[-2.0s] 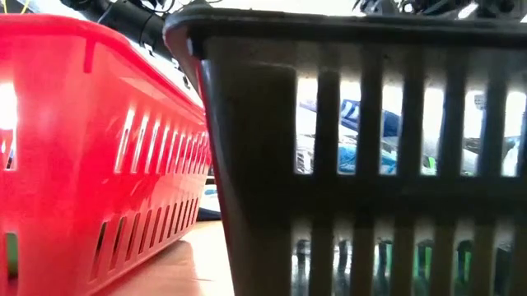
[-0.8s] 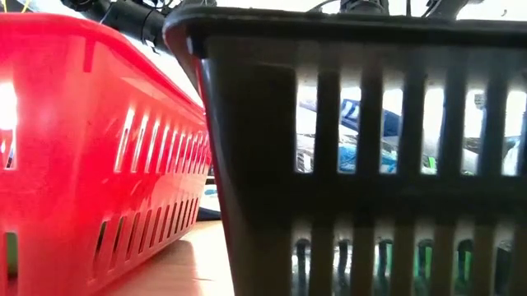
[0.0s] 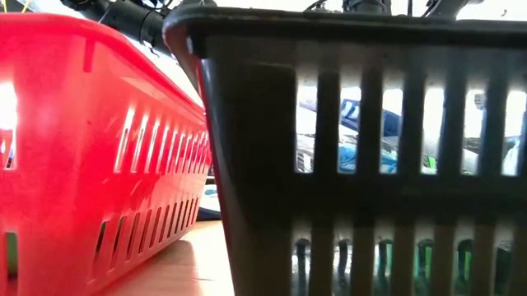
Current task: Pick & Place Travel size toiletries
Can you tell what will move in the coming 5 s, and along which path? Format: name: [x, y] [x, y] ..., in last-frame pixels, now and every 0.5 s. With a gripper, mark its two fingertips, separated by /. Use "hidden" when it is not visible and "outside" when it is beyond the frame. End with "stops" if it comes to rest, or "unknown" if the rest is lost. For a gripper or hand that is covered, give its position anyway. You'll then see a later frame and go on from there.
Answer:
left gripper: [218, 103]/[247, 103] [218, 103]/[247, 103] [218, 101]/[247, 101] [213, 95]/[243, 93] [192, 79]/[225, 75] [185, 74]/[218, 70] stops
right gripper: [338, 78]/[379, 78] [338, 78]/[379, 78] [338, 78]/[379, 78] [340, 75]/[382, 75] [366, 60]/[407, 60] [408, 49]/[450, 49] [455, 43]/[494, 43] [482, 41]/[519, 41] outside outside outside

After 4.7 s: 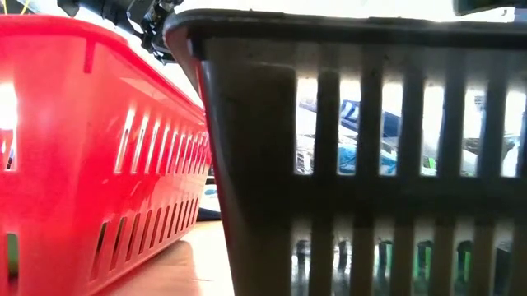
left gripper: [185, 74]/[218, 70] [185, 74]/[218, 70] [185, 74]/[218, 70] [180, 81]/[215, 76] [165, 97]/[203, 93] [146, 113]/[187, 111] [127, 130]/[170, 129] [113, 148]/[158, 148] [107, 169]/[152, 169] [103, 177]/[148, 177] [103, 180]/[148, 180]
right gripper: outside outside [392, 54]/[433, 54] [373, 63]/[414, 63] stops

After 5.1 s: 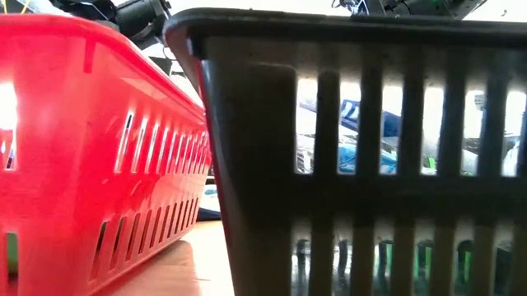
left gripper: [103, 181]/[148, 181] [106, 188]/[148, 188] [111, 191]/[144, 191] [124, 193]/[140, 193] [124, 193]/[133, 193] [126, 183]/[135, 183] [132, 164]/[142, 164] [122, 162]/[140, 162] [107, 140]/[144, 140] [111, 140]/[156, 140] [111, 144]/[156, 144]

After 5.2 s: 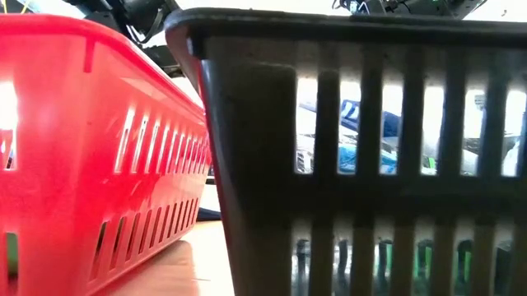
white and blue toiletry packet: hidden hidden hidden hidden hidden hidden hidden hidden hidden [152, 70] [173, 70]
left gripper: [111, 148]/[156, 148] [108, 162]/[154, 162] [107, 180]/[150, 180] [110, 194]/[148, 194] [117, 196]/[142, 196] [121, 196]/[137, 196] [124, 196]/[133, 196] [124, 196]/[133, 196] [128, 156]/[137, 156] [152, 90]/[162, 90] [194, 74]/[203, 74]
right gripper: [371, 66]/[412, 66] [371, 66]/[412, 66] [371, 66]/[412, 66] [371, 66]/[412, 66] [371, 66]/[412, 66] [371, 66]/[412, 66] [371, 66]/[412, 66] [371, 66]/[412, 66] [371, 66]/[412, 66] [371, 66]/[412, 66] [358, 66]/[399, 66]

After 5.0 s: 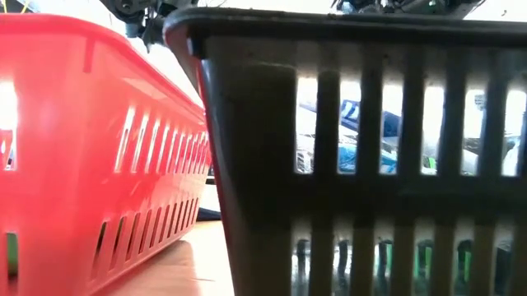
left gripper: [194, 74]/[203, 74] [218, 74]/[228, 74] [242, 74]/[252, 74] [250, 74]/[260, 74] stops
right gripper: [358, 66]/[399, 66] [334, 66]/[373, 66] [310, 66]/[347, 66] [291, 66]/[328, 66] [280, 66]/[315, 66] [276, 66]/[309, 66] [276, 66]/[309, 66] [276, 66]/[309, 66] [277, 66]/[306, 66] [280, 66]/[299, 66] [282, 66]/[291, 66]

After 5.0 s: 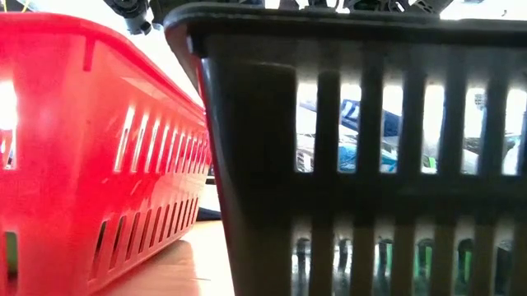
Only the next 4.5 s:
white and blue toiletry packet: hidden hidden hidden hidden hidden [400, 96] [408, 105] [408, 105] [404, 112] [403, 113]
left gripper: [251, 74]/[261, 74] [247, 74]/[265, 74] [240, 74]/[271, 74] [231, 61]/[264, 61] [225, 50]/[257, 50] [222, 45]/[255, 45] [222, 45]/[255, 45] [222, 45]/[255, 45] [219, 62]/[252, 62] [212, 99]/[245, 99]
right gripper: [282, 66]/[291, 66] [282, 66]/[291, 66] [282, 66]/[291, 66] [307, 66]/[316, 66] [352, 66]/[362, 66] [393, 70]/[403, 70] [401, 77]/[418, 77] [389, 74]/[428, 74] [377, 67]/[418, 67] [368, 66]/[409, 66]

